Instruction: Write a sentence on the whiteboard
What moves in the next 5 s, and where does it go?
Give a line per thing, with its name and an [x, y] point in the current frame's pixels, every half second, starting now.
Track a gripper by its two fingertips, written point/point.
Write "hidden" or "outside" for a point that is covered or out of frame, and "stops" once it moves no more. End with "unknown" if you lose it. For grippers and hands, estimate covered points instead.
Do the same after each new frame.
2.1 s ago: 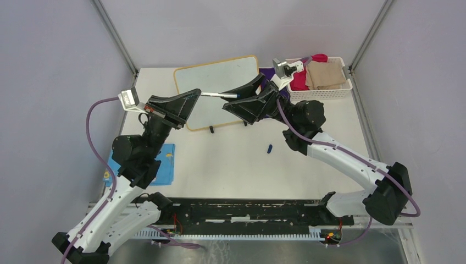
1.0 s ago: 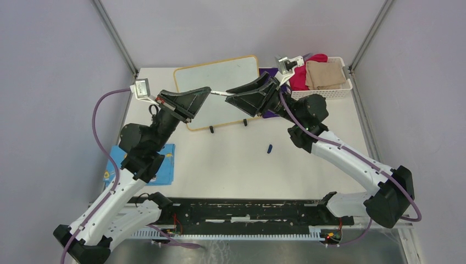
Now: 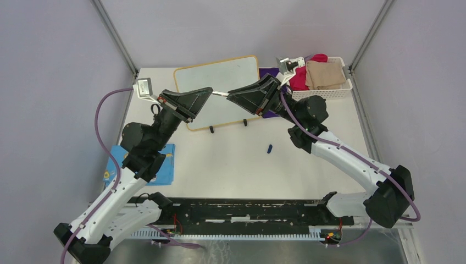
white marker pen: [228, 95] [229, 95] [229, 96] [229, 96] [229, 96] [230, 97] [231, 97] [231, 98] [234, 98] [249, 97] [250, 102]
robot's left gripper: [211, 87]/[211, 87] [211, 87]/[211, 87] [212, 88]/[212, 88] [213, 89]/[213, 89] [213, 89]/[213, 89] [213, 89]/[213, 89] [214, 90]/[214, 90] [214, 90]/[214, 90] [211, 94]/[216, 94] [163, 107]/[179, 110] [164, 123]/[183, 122]
robot's right gripper: [228, 95]/[228, 93] [229, 95]/[228, 92] [229, 94]/[229, 93] [229, 95]/[229, 93] [230, 94]/[229, 93] [230, 94]/[229, 94] [230, 96]/[230, 95] [230, 96]/[230, 95] [242, 96]/[242, 94] [250, 97]/[253, 96] [250, 104]/[252, 103]

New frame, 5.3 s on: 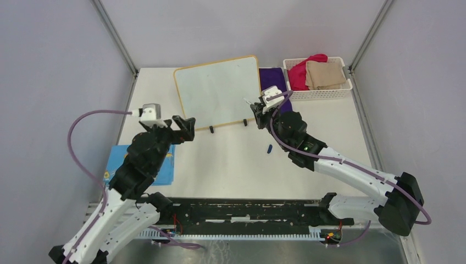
white marker pen: [251, 105] [261, 109] [272, 114] [275, 116] [276, 117] [277, 117] [276, 117] [277, 119] stops
yellow-framed whiteboard: [220, 93] [220, 93] [220, 93] [220, 93] [220, 93] [220, 93] [220, 95] [227, 103] [234, 111] [237, 113] [238, 113]
robot's left gripper: [172, 119]/[193, 118] [193, 127]/[213, 124] [204, 132]/[220, 128] [207, 134]/[218, 131] [209, 129]/[218, 127] [210, 129]/[214, 128] [211, 129]/[213, 129] [216, 139]/[218, 138] [223, 148]/[225, 147] [226, 150]/[228, 149] [227, 149]/[229, 149]
robot's right gripper: [252, 104]/[254, 103] [261, 113]/[263, 112] [273, 114]/[275, 113] [278, 117]/[280, 116] [279, 118]/[281, 118] [279, 118]/[281, 118] [278, 119]/[280, 118] [278, 119]/[280, 119] [280, 121]/[282, 121] stops

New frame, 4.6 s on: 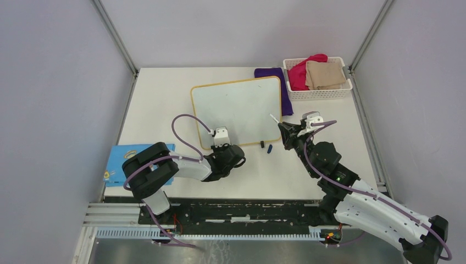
white marker pen: [277, 122] [277, 123] [277, 123] [277, 118] [270, 119] [267, 120] [266, 119] [257, 118] [247, 115] [241, 119] [236, 122]
robot's left gripper: [227, 149]/[229, 149] [227, 150]/[231, 149] [223, 155]/[233, 155] [216, 141]/[232, 142] [162, 102]/[178, 95] [169, 92]/[183, 82] [163, 97]/[179, 85] [168, 114]/[183, 103] [174, 107]/[185, 100] [187, 108]/[194, 105] [194, 109]/[197, 108]
robot's right gripper: [280, 123]/[282, 122] [279, 123]/[281, 122] [279, 124]/[281, 123] [279, 118]/[281, 118] [273, 119]/[275, 118] [269, 119]/[271, 118] [268, 119]/[270, 118] [260, 118]/[261, 117] [249, 114]/[251, 113] [244, 119]/[245, 117] [238, 120]/[240, 119]

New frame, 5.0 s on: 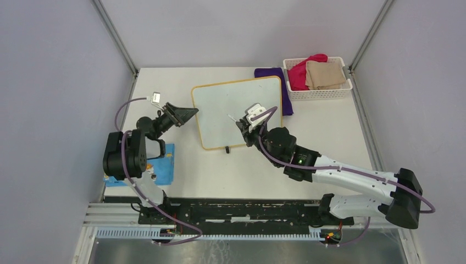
white marker pen: [236, 122] [234, 121] [237, 116] [240, 117] [242, 116] [242, 116] [240, 116] [235, 119] [228, 122] [218, 115] [211, 112]
robot's left gripper: [195, 110]/[197, 109] [197, 113]/[199, 112] [175, 100]/[185, 97] [139, 90]/[152, 75] [160, 101]/[173, 90] [182, 111]/[198, 106] [185, 115]/[197, 112] [197, 117]/[205, 116] [201, 118]/[207, 118] [204, 120]/[208, 121] [204, 120]/[208, 121]
robot's right gripper: [238, 121]/[239, 119] [235, 120]/[237, 119] [240, 116]/[242, 115] [242, 116]/[244, 115] [244, 116]/[246, 115] [244, 116]/[246, 115] [243, 117]/[245, 115] [237, 120]/[239, 119] [229, 122]/[231, 121] [220, 115]/[222, 114] [212, 109]/[213, 108]

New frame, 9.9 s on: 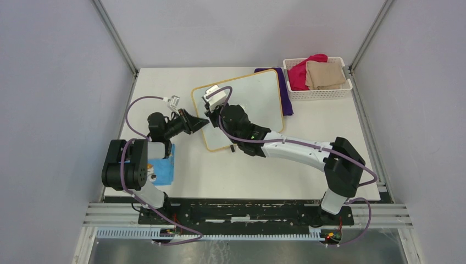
white marker pen: [207, 106] [208, 104] [216, 102] [221, 103] [220, 105] [217, 106] [216, 104] [218, 111] [221, 116] [223, 112] [225, 111]
robot's right gripper: [209, 104]/[211, 103] [210, 103]/[212, 102] [216, 100]/[218, 99] [224, 101]/[226, 100] [221, 103]/[223, 102] [219, 106]/[221, 105] [217, 104]/[219, 103] [219, 107]/[221, 106] [224, 116]/[225, 115] [226, 109]/[228, 108] [226, 109]/[228, 108]

